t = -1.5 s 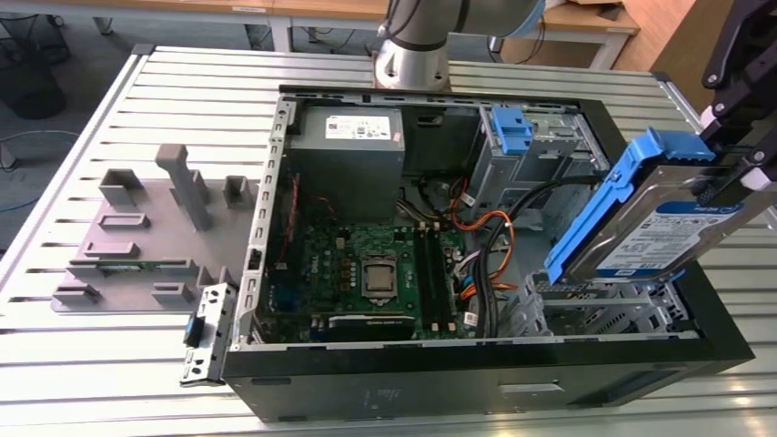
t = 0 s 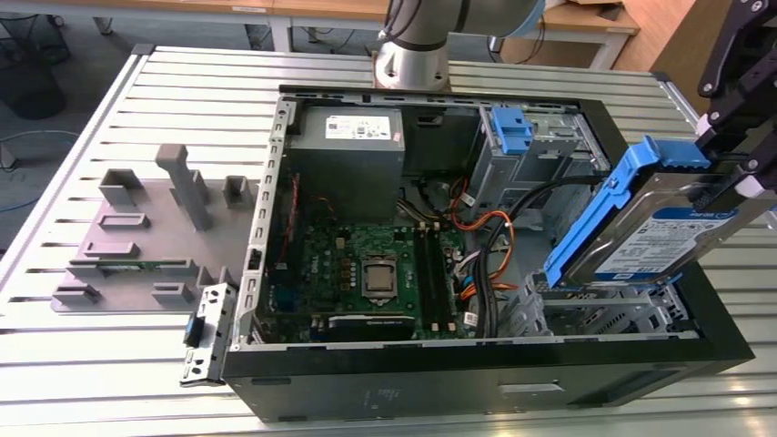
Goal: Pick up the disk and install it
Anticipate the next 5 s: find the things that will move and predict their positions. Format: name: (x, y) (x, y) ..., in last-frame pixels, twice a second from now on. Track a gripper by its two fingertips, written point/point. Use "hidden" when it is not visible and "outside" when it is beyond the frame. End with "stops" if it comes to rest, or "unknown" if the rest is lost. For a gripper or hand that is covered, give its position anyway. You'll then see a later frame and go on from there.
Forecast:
hard disk in blue caddy: (657, 218) (655, 220) (654, 222) (653, 224) (652, 225) (651, 226) (650, 227) (649, 229) stops
gripper: (688, 170)/(707, 200) (688, 170)/(707, 200) (688, 170)/(706, 200) (684, 175)/(702, 205) (682, 177)/(700, 207) (681, 178)/(699, 208) (681, 178)/(699, 208) (678, 182)/(695, 212) (676, 185)/(693, 215) (677, 186)/(694, 215) (672, 184)/(688, 212)

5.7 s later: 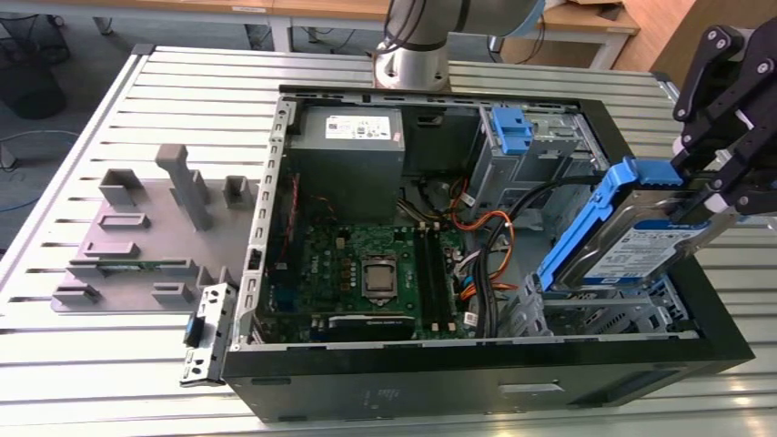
hard disk in blue caddy: (640, 228) (638, 230) (637, 231) (636, 232) (636, 232) (635, 233) (633, 235) (629, 239) (626, 243) (622, 248) (617, 253)
gripper: (668, 185)/(684, 213) (666, 187)/(682, 214) (664, 188)/(680, 216) (663, 189)/(679, 217) (663, 190)/(678, 218) (663, 191)/(678, 218) (660, 194)/(675, 222) (655, 199)/(670, 227) (650, 206)/(664, 233) (643, 213)/(657, 239) (637, 220)/(650, 246)

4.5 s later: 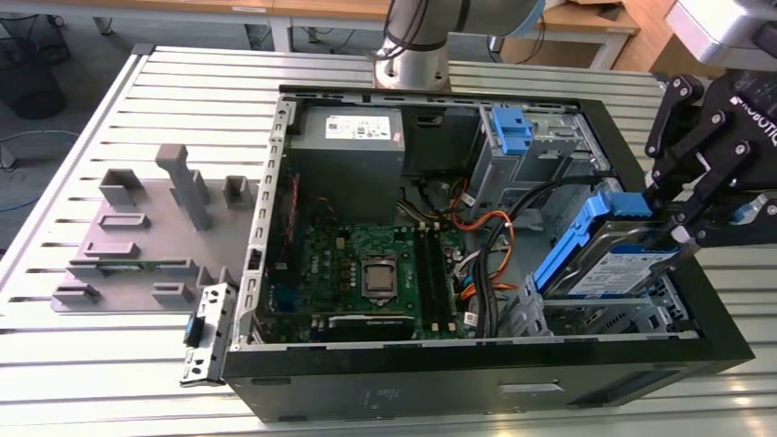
hard disk in blue caddy: (622, 248) (617, 253) (613, 257) (609, 262) (606, 266) (603, 268) (600, 272) (598, 275) (594, 280) (589, 287) (583, 294)
gripper: (643, 213)/(657, 239) (637, 220)/(650, 246) (631, 226)/(644, 252) (626, 232)/(638, 258) (622, 237)/(633, 263) (618, 241)/(629, 267) (614, 246)/(625, 271) (611, 250)/(621, 275) stops

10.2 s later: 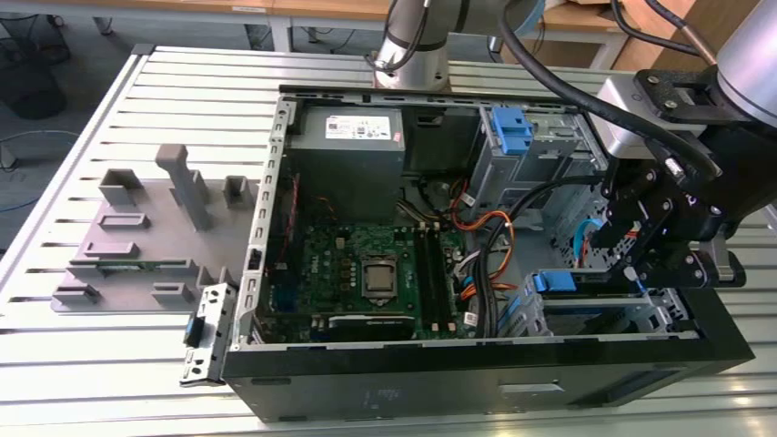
gripper: (604, 244)/(618, 276) (605, 243)/(618, 276) (607, 241)/(621, 273) (607, 240)/(620, 273) (605, 237)/(619, 269) (603, 233)/(616, 265) (601, 230)/(614, 261) stops

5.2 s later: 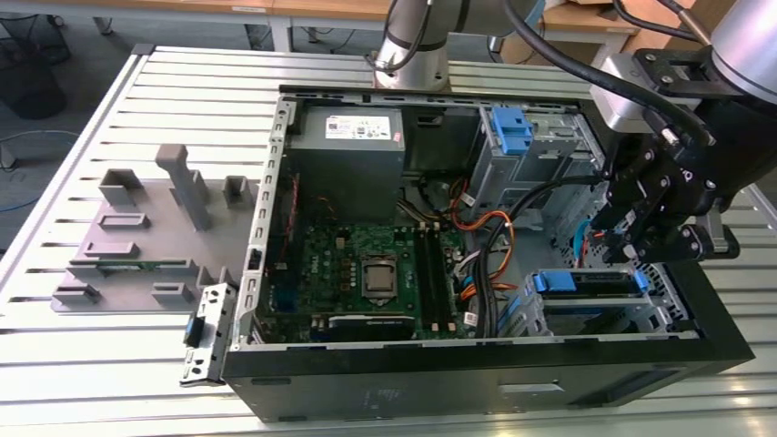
gripper: (604, 226)/(616, 256) (609, 226)/(622, 256) (610, 226)/(623, 256) (611, 225)/(624, 255) (613, 222)/(627, 253) (615, 221)/(628, 251) (619, 220)/(633, 251) (618, 223)/(632, 253) (616, 227)/(629, 257) (616, 233)/(629, 263) (614, 237)/(628, 266)

